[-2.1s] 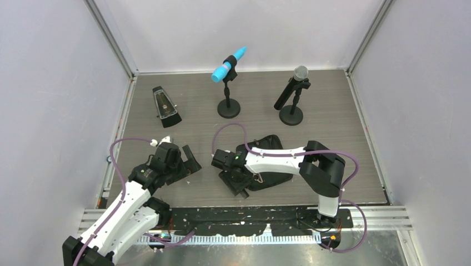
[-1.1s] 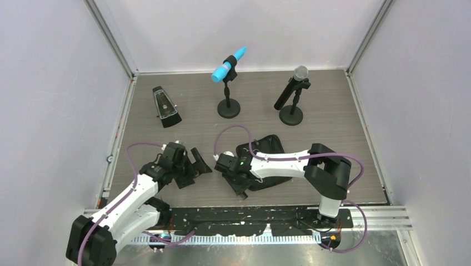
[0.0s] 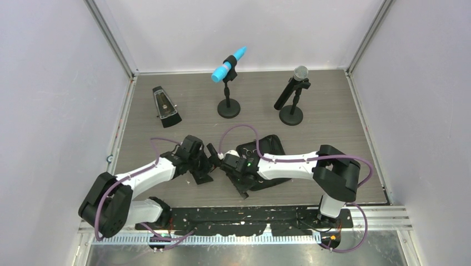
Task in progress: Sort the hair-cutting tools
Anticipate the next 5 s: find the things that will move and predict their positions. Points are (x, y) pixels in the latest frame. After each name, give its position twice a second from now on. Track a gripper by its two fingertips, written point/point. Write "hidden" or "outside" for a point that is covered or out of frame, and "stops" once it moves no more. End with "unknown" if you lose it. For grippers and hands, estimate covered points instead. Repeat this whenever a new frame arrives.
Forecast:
black comb: (235, 181) (238, 181) (242, 181) stops
robot's left gripper: (213, 179)/(227, 166) (217, 179)/(231, 166) (220, 180)/(234, 169) (218, 181)/(231, 170) (209, 173)/(222, 162) (201, 174)/(215, 163) (198, 175)/(213, 165) stops
robot's right gripper: (241, 191)/(244, 188) (245, 190)/(247, 188) (250, 190)/(252, 188) (250, 189)/(251, 188) (238, 190)/(246, 182) (239, 189)/(250, 181) (239, 190)/(249, 183) (233, 197)/(242, 188) (231, 190)/(243, 179) (233, 183)/(246, 172) (233, 184)/(246, 174)

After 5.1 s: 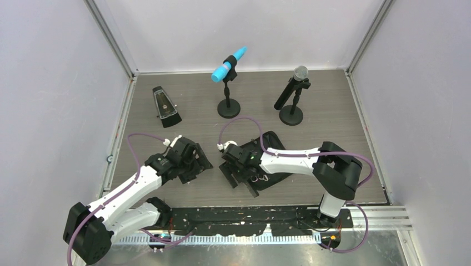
black comb: (245, 180) (242, 184) (238, 188) (237, 189) (234, 191) (233, 189) (235, 185) stops
robot's left gripper: (195, 176)/(211, 166) (195, 176)/(211, 166) (197, 178)/(212, 167) (197, 178)/(213, 168) (199, 179)/(214, 169) (199, 180)/(215, 170) (200, 181)/(216, 171) (205, 181)/(219, 171) (212, 178)/(225, 169) stops
robot's right gripper: (233, 183)/(245, 174) (227, 190)/(235, 182) (227, 189)/(237, 180) (230, 194)/(239, 185) (229, 195)/(238, 186) (231, 188)/(234, 185) (233, 181)/(238, 178) (235, 188)/(242, 182) (235, 189)/(242, 183) stops

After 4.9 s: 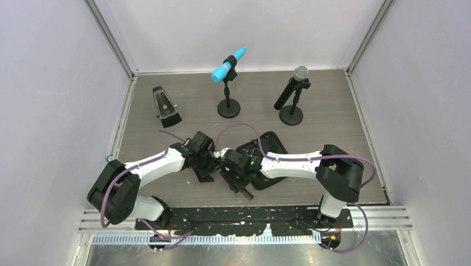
robot's right gripper: (233, 190)/(240, 184) (232, 190)/(238, 184) (235, 189)/(242, 183) (236, 191)/(242, 185) (234, 190)/(241, 184) (233, 188)/(238, 184) (233, 188)/(238, 184) (241, 175)/(251, 168) (250, 178)/(261, 172) (255, 169)/(272, 162) (268, 158)/(289, 154)

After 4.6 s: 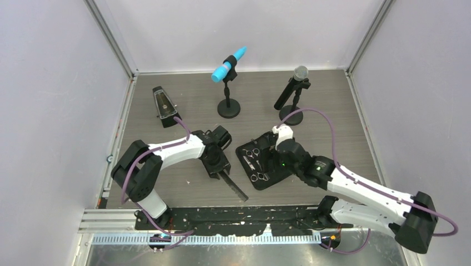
robot's left gripper: (220, 178)/(228, 173) (220, 179)/(227, 175) (220, 180)/(227, 176) (222, 180)/(229, 176) (222, 176)/(228, 171) (221, 178)/(228, 174) (223, 177)/(230, 173) (223, 172)/(231, 169) (217, 168)/(225, 164) stops
robot's right gripper: (260, 163)/(280, 156) (269, 160)/(290, 155) (270, 160)/(290, 156) (271, 161)/(291, 157) (271, 163)/(291, 158) (270, 163)/(291, 158) (270, 164)/(290, 159) stops

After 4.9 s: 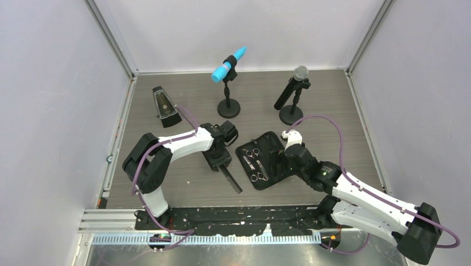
robot's left gripper: (218, 170)/(226, 165) (217, 171)/(225, 166) (220, 170)/(226, 166) (225, 167)/(225, 167) (216, 172)/(221, 169) (220, 177)/(223, 175) (220, 178)/(223, 176) (222, 178)/(224, 177) (226, 173)/(229, 170) (213, 180)/(220, 177) (220, 187)/(227, 184)
robot's right gripper: (270, 167)/(290, 161) (269, 167)/(289, 161) (269, 167)/(289, 162) (266, 169)/(285, 163) (248, 175)/(260, 168) (234, 175)/(241, 172) (230, 177)/(236, 175) (223, 180)/(228, 179) (223, 179)/(227, 178) (231, 178)/(237, 176) (232, 181)/(237, 181)

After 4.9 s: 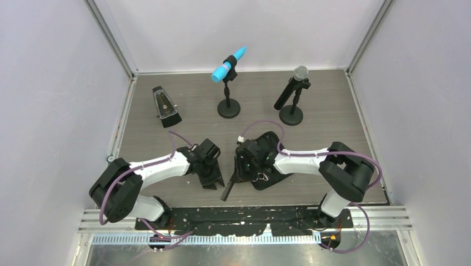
robot's left gripper: (216, 188)/(223, 185) (226, 188)/(233, 184) (225, 181)/(231, 177) (218, 180)/(227, 174) (225, 181)/(233, 175) (223, 177)/(231, 172) (222, 174)/(230, 168) (224, 174)/(232, 169) (220, 170)/(228, 163) (221, 173)/(230, 167) (228, 173)/(234, 165)
robot's right gripper: (233, 182)/(238, 181) (226, 174)/(230, 175) (224, 172)/(228, 173) (224, 172)/(228, 173) (225, 169)/(229, 170) (223, 168)/(227, 169) (228, 171)/(234, 172) (230, 176)/(235, 176) (230, 184)/(236, 183) (229, 187)/(235, 186) (227, 184)/(231, 184)

